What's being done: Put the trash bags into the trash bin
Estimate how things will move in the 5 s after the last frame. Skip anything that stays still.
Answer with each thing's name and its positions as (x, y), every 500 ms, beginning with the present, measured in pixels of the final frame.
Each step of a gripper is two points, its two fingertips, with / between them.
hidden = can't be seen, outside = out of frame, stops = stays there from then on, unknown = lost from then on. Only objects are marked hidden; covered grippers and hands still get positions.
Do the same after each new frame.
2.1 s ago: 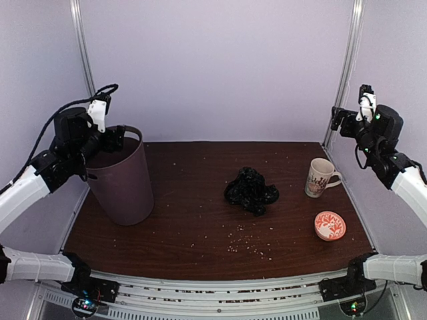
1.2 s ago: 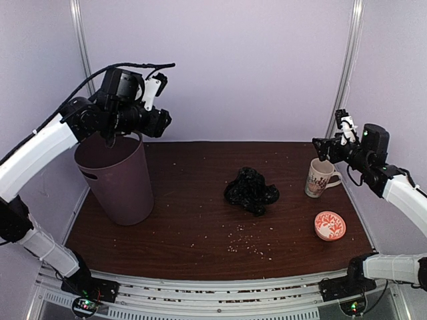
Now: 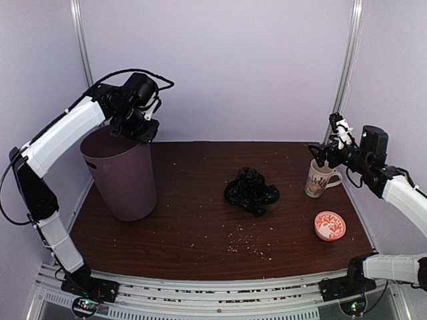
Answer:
mauve trash bin: (121, 171) (155, 155) (199, 142) (221, 139) (218, 139) stops
black trash bag: (251, 191) (251, 191) (251, 191) (251, 191) (251, 191) (251, 191) (251, 191) (250, 192) (248, 195) (246, 166) (243, 179)
left gripper: (148, 145)/(143, 143) (175, 138)/(172, 136) (209, 132)/(207, 130) (225, 122)/(221, 120) (235, 124)/(225, 117) (218, 160)/(208, 154) (197, 206)/(187, 202) (203, 228)/(194, 224) (212, 225)/(204, 222) (220, 217)/(206, 214) (231, 209)/(218, 205)
right gripper: (317, 164)/(308, 146) (316, 166)/(307, 148) (315, 167)/(306, 150) (314, 169)/(305, 152) (314, 169)/(305, 153) (313, 173)/(302, 157) (311, 179)/(299, 163) (282, 185)/(270, 175) (264, 191)/(257, 185) (267, 164)/(265, 160) (264, 174)/(262, 171)

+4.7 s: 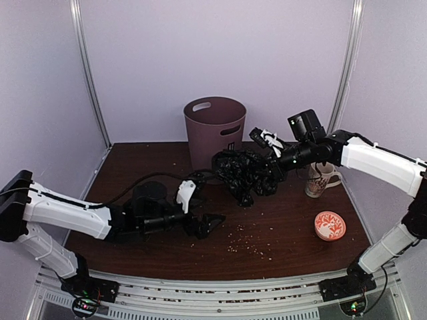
black trash bag: (245, 174) (242, 181) (235, 195) (226, 212) (222, 219) (225, 216) (225, 211) (240, 198) (247, 179) (245, 175) (257, 180)
printed ceramic mug: (321, 177) (321, 177) hidden hidden (321, 177) (321, 177) (321, 177) (321, 177) (321, 177) (321, 186) (321, 198)
left gripper: (225, 217)/(207, 215) (234, 206)/(222, 200) (219, 208)/(212, 203) (198, 213)/(196, 211) (196, 222)/(194, 219) (199, 215)/(197, 212) (197, 208)/(195, 205) (192, 211)/(184, 203) (195, 225)/(181, 213) (204, 230)/(192, 219) (207, 224)/(195, 213)
right gripper: (265, 170)/(264, 167) (263, 176)/(262, 173) (267, 195)/(267, 188) (273, 217)/(275, 206) (256, 208)/(258, 194) (241, 198)/(242, 188) (243, 179)/(242, 174) (252, 153)/(252, 151) (256, 128)/(255, 126) (268, 141)/(267, 139) (292, 170)/(292, 168)

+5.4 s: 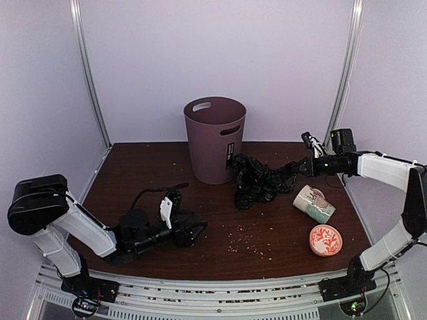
black trash bag: (260, 181) (252, 186) (255, 187) (256, 187) (256, 187) (254, 189) (242, 200) (226, 213) (221, 216) (224, 214) (234, 212)
left gripper: (207, 224)/(194, 213) (207, 222)/(191, 211) (209, 222)/(193, 210) (216, 209)/(201, 201) (230, 190)/(220, 185) (242, 188)/(236, 183) (223, 196)/(220, 193) (201, 202)/(199, 199) (195, 212)/(193, 210) (201, 226)/(198, 224) (215, 247)/(212, 244)
right gripper: (292, 169)/(292, 166) (272, 189)/(270, 185) (286, 196)/(284, 186) (292, 192)/(288, 186) (287, 191)/(283, 186) (283, 195)/(279, 190) (282, 198)/(279, 195) (278, 187)/(275, 185) (264, 204)/(261, 202) (263, 202)/(261, 199) (276, 192)/(276, 189)

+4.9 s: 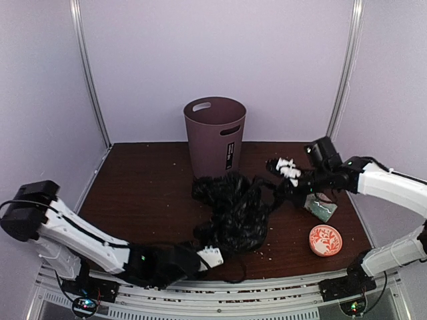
black trash bag: (234, 211) (238, 219) (242, 227) (245, 233) (246, 226) (240, 185) (219, 150) (219, 191) (241, 164) (280, 147) (287, 114)
left gripper: (215, 247)/(212, 244) (215, 248)/(212, 245) (202, 262)/(184, 260) (206, 276)/(192, 271) (220, 261)/(212, 255) (210, 223)/(207, 221) (192, 196)/(190, 193) (183, 182)/(181, 178) (207, 163)/(205, 160) (254, 136)/(252, 133) (258, 127)/(255, 124)
right gripper: (276, 193)/(275, 189) (280, 190)/(280, 186) (281, 191)/(281, 188) (281, 191)/(280, 188) (280, 180)/(279, 177) (279, 155)/(278, 152) (272, 162)/(272, 159) (265, 160)/(265, 157) (281, 135)/(281, 132) (311, 124)/(311, 121) (315, 114)/(315, 111)

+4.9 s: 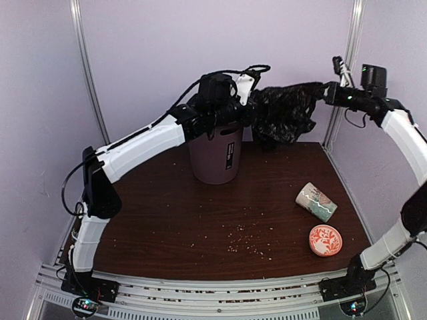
black trash bag: (283, 113) (298, 117) (293, 173) (277, 175) (283, 112) (310, 93) (272, 148) (275, 181) (281, 126) (307, 40) (286, 145)
left gripper: (258, 111)/(256, 108) (256, 170)/(253, 168) (257, 124)/(254, 121) (258, 127)/(256, 124) (262, 94)/(259, 91) (263, 161)/(261, 158) (243, 113)/(240, 110) (250, 132)/(248, 130) (253, 85)/(251, 83) (251, 76)/(248, 73) (232, 113)/(229, 110)
right gripper: (316, 93)/(316, 91) (311, 168)/(311, 165) (329, 137)/(329, 134) (319, 120)/(319, 117) (322, 89)/(323, 86) (319, 155)/(319, 152) (324, 138)/(324, 134) (321, 123)/(321, 121) (320, 78)/(320, 75) (349, 77)/(350, 75) (339, 127)/(340, 124)

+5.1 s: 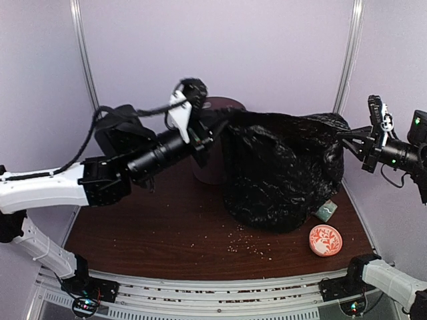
black trash bag: (282, 168) (285, 192) (275, 168) (295, 76) (270, 138) (279, 171) (274, 157) (296, 95) (293, 94) (284, 122) (276, 151)
left gripper: (228, 121)/(225, 117) (234, 121)/(232, 118) (233, 109)/(231, 106) (237, 65)/(234, 62) (244, 171)/(242, 169) (230, 105)/(228, 103) (238, 96)/(236, 93) (239, 76)/(237, 73) (250, 122)/(247, 119) (246, 133)/(244, 130) (240, 138)/(238, 135)
right gripper: (336, 137)/(337, 134) (324, 124)/(325, 121) (318, 114)/(319, 111) (353, 57)/(355, 53) (317, 163)/(317, 159) (321, 123)/(322, 119) (323, 100)/(324, 97) (348, 68)/(349, 65) (325, 114)/(327, 110) (317, 115)/(319, 112) (312, 109)/(313, 106)

